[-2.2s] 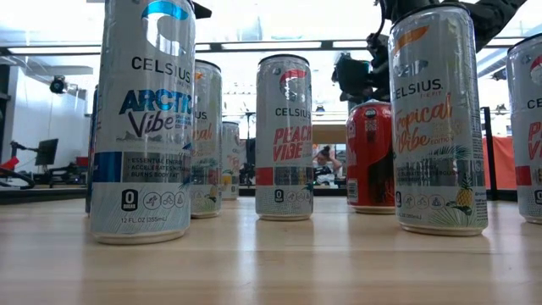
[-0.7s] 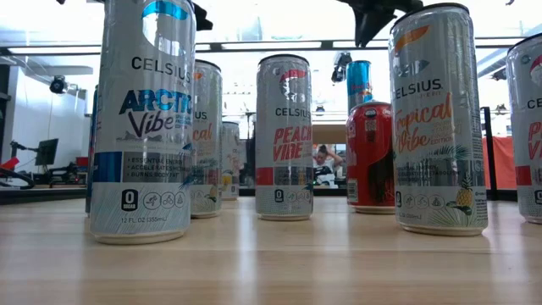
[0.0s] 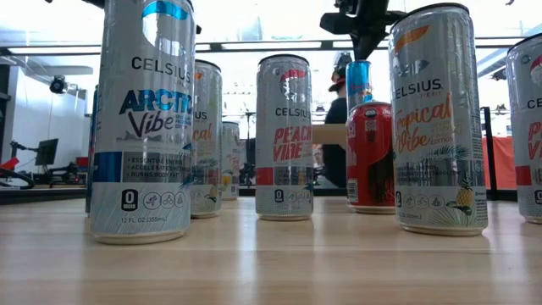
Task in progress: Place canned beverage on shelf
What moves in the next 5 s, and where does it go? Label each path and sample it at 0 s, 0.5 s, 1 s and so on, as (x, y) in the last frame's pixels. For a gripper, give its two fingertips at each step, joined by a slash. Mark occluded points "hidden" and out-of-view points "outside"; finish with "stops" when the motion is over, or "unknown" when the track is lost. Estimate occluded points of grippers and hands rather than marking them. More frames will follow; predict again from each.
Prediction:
slim bright blue can: (360, 92) (364, 93) (367, 93) (370, 94) (370, 94) (372, 94) (375, 95) (377, 95) (377, 95) (375, 96) (370, 98)
robot's left gripper: (201, 31)/(193, 22) (201, 30)/(193, 22) (201, 30)/(193, 22) (201, 30)/(193, 22) (200, 33)/(195, 27) (200, 34)/(195, 28) (200, 34)/(195, 28) (200, 34)/(195, 28) (200, 34)/(195, 28) (204, 38)/(199, 34) (204, 38)/(199, 34)
robot's right gripper: (359, 65)/(359, 65) (360, 67)/(361, 67) (363, 67)/(364, 67) (368, 67)/(369, 67) (361, 55)/(361, 55) (352, 67)/(353, 67) (359, 78)/(359, 78) (357, 69)/(357, 69) (370, 60)/(370, 60) (385, 80)/(385, 80) (381, 83)/(382, 83)

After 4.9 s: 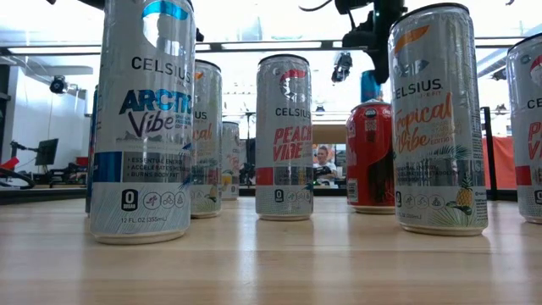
slim bright blue can: (371, 97) (368, 98) (368, 99) (372, 100) (373, 101) (377, 102) stops
robot's left gripper: (204, 38)/(199, 34) (204, 39)/(199, 35) (204, 38)/(199, 35) (204, 38)/(199, 35) (204, 38)/(200, 34) (204, 38)/(200, 34) (204, 38)/(200, 35) (204, 39)/(200, 32) (205, 40)/(196, 14) (201, 80)/(191, 58) (203, 97)/(191, 83)
robot's right gripper: (382, 83)/(382, 83) (372, 87)/(372, 87) (367, 95)/(367, 95) (366, 96)/(367, 96) (361, 99)/(362, 99) (366, 101)/(367, 101) (370, 102)/(370, 102) (357, 82)/(357, 82) (327, 46)/(327, 46) (315, 35)/(315, 35) (314, 50)/(314, 50)

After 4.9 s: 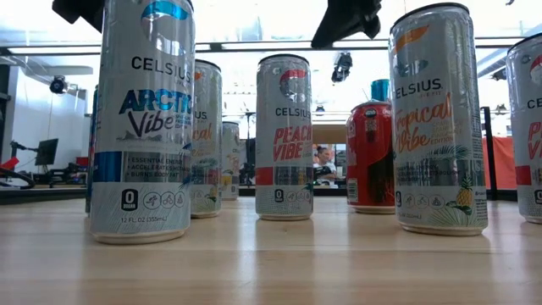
silver and blue Celsius can: hidden hidden hidden hidden hidden hidden (196, 58) (206, 28) (214, 16) stops
robot's left gripper: (202, 95)/(190, 81) (208, 100)/(196, 88) (207, 103)/(194, 93) (209, 90)/(195, 82) (205, 106)/(192, 100) (208, 117)/(198, 113) (205, 81)/(196, 74) outside outside stops
robot's right gripper: (312, 48)/(312, 48) (335, 21)/(335, 21) (341, 27)/(342, 27) (340, 25)/(340, 25) (339, 24)/(339, 24) (339, 23)/(339, 23) (336, 15)/(336, 15) (312, 4)/(312, 5) outside/(276, 0) outside/(252, 10) (206, 2)/(225, 17)

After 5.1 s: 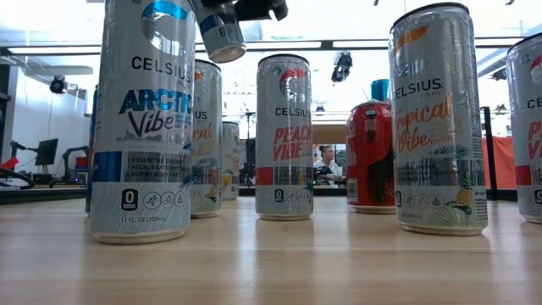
silver and blue Celsius can: (215, 19) (227, 26) (252, 37) (298, 48) (323, 72) (325, 86) (327, 89) stops
robot's left gripper: outside outside outside outside outside (189, 7)/outside stops
robot's right gripper: (205, 5)/(224, 20) (211, 12)/(223, 22) (237, 37)/(250, 43) (296, 54)/(312, 57) (317, 76)/(334, 80) (318, 92)/(335, 94) (318, 95)/(336, 97) (319, 99)/(338, 100) (317, 101)/(341, 102) (319, 73)/(344, 79) (319, 51)/(338, 60)

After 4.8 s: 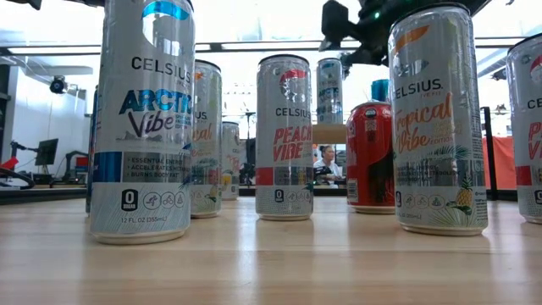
silver and blue Celsius can: (329, 91) (329, 91) (329, 92) (327, 94) (325, 96) (323, 97) (322, 97) stops
robot's right gripper: (320, 50)/(342, 60) (330, 69)/(335, 71) (334, 79)/(334, 79) (331, 90)/(331, 90) (335, 95)/(335, 95) (340, 100)/(340, 100) (333, 107)/(333, 107) (325, 121)/(325, 121) (316, 119)/(316, 119) (302, 100)/(303, 100) (306, 99)/(306, 99)

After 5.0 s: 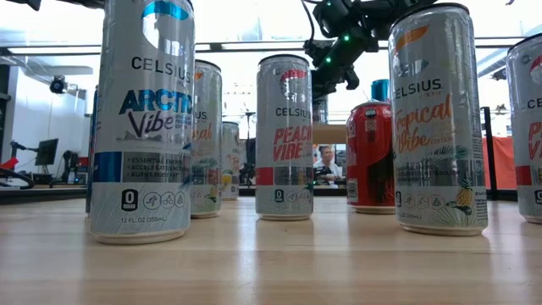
robot's left gripper: (189, 11)/(181, 4) (192, 17)/(184, 9) (202, 59)/(195, 46) (175, 90)/(167, 78) (145, 109)/(133, 101) (144, 111)/(134, 110) (146, 111)/(137, 110) (147, 111)/(138, 109) (148, 111)/(139, 109) (175, 98)/(170, 100) (192, 104)/(193, 107)
robot's right gripper: (306, 99)/(306, 99) (295, 80)/(295, 80) (291, 68)/(291, 68) (294, 63)/(294, 63) (293, 61)/(293, 61) (293, 61)/(293, 61) (293, 62)/(293, 62) (293, 62)/(293, 62) (294, 65)/(294, 65) (297, 64)/(297, 64) (306, 39)/(306, 39)

